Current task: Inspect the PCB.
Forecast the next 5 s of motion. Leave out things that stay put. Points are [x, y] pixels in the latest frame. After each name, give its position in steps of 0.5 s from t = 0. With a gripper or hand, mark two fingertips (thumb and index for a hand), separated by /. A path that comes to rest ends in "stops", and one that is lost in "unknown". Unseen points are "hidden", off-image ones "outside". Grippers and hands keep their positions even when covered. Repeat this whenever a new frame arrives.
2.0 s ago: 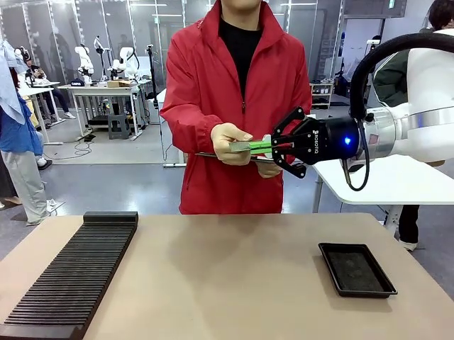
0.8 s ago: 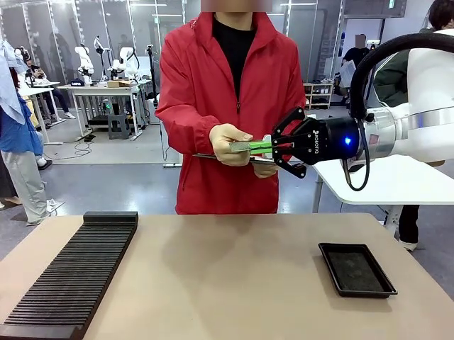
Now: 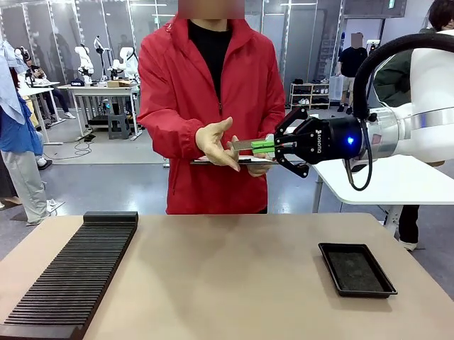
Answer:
green circuit board: [251, 145] [275, 143] [330, 156] [375, 189] [379, 207] [376, 217] [370, 237] [361, 257] [353, 258] [347, 255] [345, 259]
clipboard with white paper: [233, 161] [230, 162] [235, 165] [240, 165] [239, 161] [246, 159] [241, 159] [235, 161] [226, 161] stops
reddish pen: hidden hidden [233, 162] [237, 162] [237, 144] [234, 129] [212, 129] [205, 130] [219, 129] [209, 128] [210, 132]
hand on the left: [231, 119]/[238, 170] [222, 124]/[235, 166] [223, 136]/[236, 157] [233, 150]/[238, 152] [241, 140]/[240, 148] [239, 131]/[239, 139] [217, 130]/[215, 138] [211, 131]/[209, 139] [224, 130]/[223, 137] [214, 128]/[213, 137] [216, 132]/[218, 139]
hand on the right: [259, 154]/[248, 167] [256, 152]/[245, 168] [262, 155]/[251, 172] [270, 156]/[258, 171] [273, 153]/[260, 165] [278, 153]/[265, 165] [273, 154]/[260, 167] [264, 155]/[252, 168] [256, 152]/[245, 167] stops
robot's right gripper: [252, 148]/[252, 147] [268, 143]/[268, 141] [336, 161]/[336, 160] [391, 206]/[390, 205] [384, 226]/[384, 225] [385, 226]/[385, 225] [375, 257]/[375, 257] [367, 274]/[366, 274] [359, 275]/[358, 275] [351, 269]/[350, 268] [351, 273]/[348, 271]

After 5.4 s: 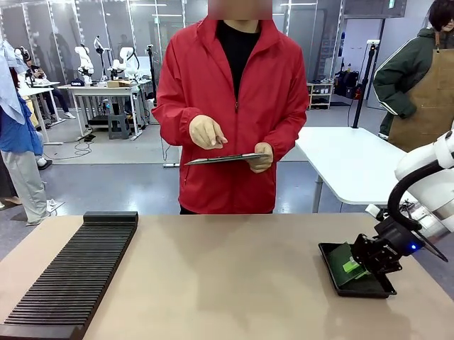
clipboard with white paper: [227, 159] [233, 152] [238, 159] [242, 158] [242, 152] [239, 156] [241, 162] [247, 168] [246, 165] [221, 160] [212, 162]
reddish pen: [214, 137] [228, 146] [233, 154] [238, 154] [240, 148] [237, 154] [240, 161] [246, 169] [245, 164] [218, 157] [210, 159]
hand on the left: [221, 137]/[226, 142] [233, 143]/[226, 149] [238, 152]/[230, 156] [243, 152]/[234, 154] [204, 141]/[209, 162] [207, 142]/[205, 162] [211, 145]/[205, 165] [219, 148]/[212, 166] [215, 147]/[210, 167] [187, 146]/[187, 167] [182, 149]/[182, 171]
hand on the right: [258, 149]/[246, 161] [264, 144]/[248, 156] [269, 148]/[256, 159] [272, 149]/[259, 160] [270, 149]/[256, 159] [265, 149]/[255, 165] [268, 155]/[259, 172] [275, 161]/[268, 177] [273, 158]/[260, 177] [248, 157]/[229, 170] [245, 157]/[228, 171]
robot's right gripper: [360, 279]/[342, 265] [368, 273]/[344, 257] [376, 265]/[349, 249] [376, 265]/[350, 249] [376, 265]/[349, 249] [376, 265]/[349, 249] [383, 250]/[361, 227] [425, 241]/[425, 200] [453, 264]/outside stops

